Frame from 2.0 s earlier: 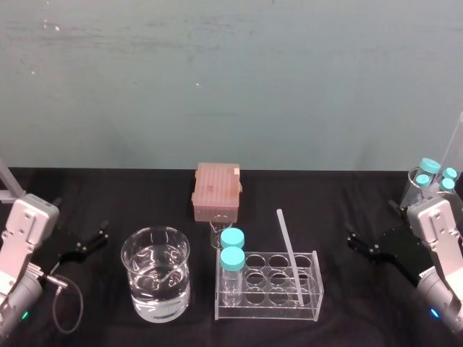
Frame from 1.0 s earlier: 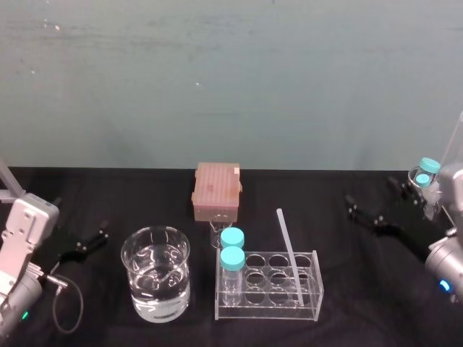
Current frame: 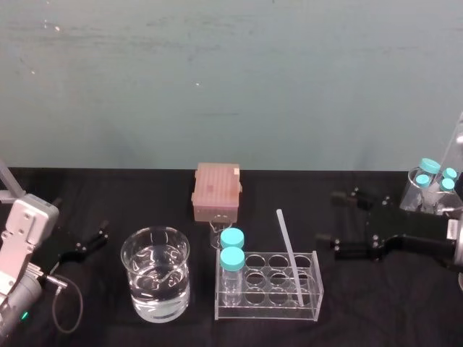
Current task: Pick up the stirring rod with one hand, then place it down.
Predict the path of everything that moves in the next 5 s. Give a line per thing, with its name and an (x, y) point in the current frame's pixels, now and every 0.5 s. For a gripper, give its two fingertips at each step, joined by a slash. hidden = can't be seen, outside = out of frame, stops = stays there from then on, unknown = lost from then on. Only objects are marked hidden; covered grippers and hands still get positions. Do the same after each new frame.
white translucent stirring rod: (291, 257) (291, 257) (291, 257) (291, 257) (291, 257) (291, 257) (294, 255) (296, 254) (301, 231) (311, 193) (314, 161)
robot's right gripper: (315, 235)/(331, 198) (286, 254)/(302, 215) (267, 254)/(286, 216) (262, 250)/(283, 215) (262, 248)/(283, 214) (265, 241)/(278, 221) (274, 233)/(276, 229) (274, 233)/(276, 230) (281, 220)/(283, 217) (295, 171)/(298, 168) (302, 134)/(304, 132)

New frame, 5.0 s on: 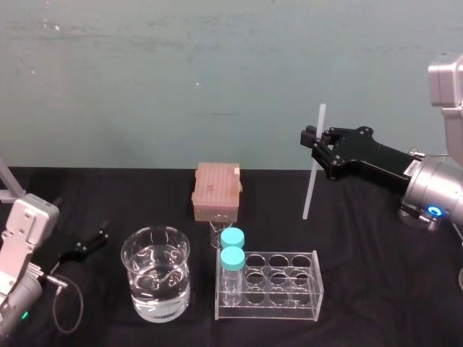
white translucent stirring rod: (314, 161) (316, 154) (315, 151) (315, 151) (315, 151) (315, 151) (315, 151) (315, 151) (315, 151) (318, 160) (324, 182)
robot's right gripper: (302, 134)/(304, 132) (306, 125)/(309, 123) (305, 123)/(308, 121) (305, 123)/(308, 121) (305, 123)/(308, 121) (305, 123)/(308, 121) (305, 123)/(308, 121) (305, 123)/(308, 121) (305, 123)/(308, 121) (305, 123)/(308, 121) (314, 112)/(317, 110)

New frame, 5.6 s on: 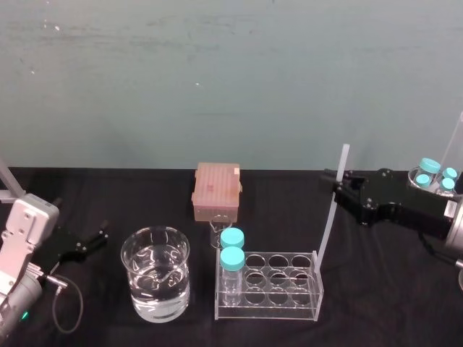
white translucent stirring rod: (332, 208) (325, 215) (318, 222) (314, 232) (310, 240) (306, 246) (303, 250) stops
robot's right gripper: (319, 179)/(321, 176) (313, 185)/(315, 182) (305, 195)/(307, 193) (300, 205)/(302, 203) (296, 214)/(298, 211) (290, 223)/(292, 220) (287, 227)/(289, 224) (287, 228)/(290, 225) (279, 233)/(292, 218) (274, 239)/(297, 212) (279, 212)/(305, 185)

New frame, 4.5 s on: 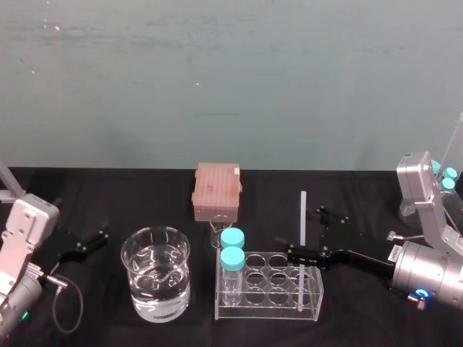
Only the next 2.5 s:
robot's right gripper: (274, 239)/(297, 212) (279, 212)/(305, 185) (311, 110)/(350, 92) (341, 103)/(385, 96) (329, 160)/(370, 153) (328, 165)/(367, 158)

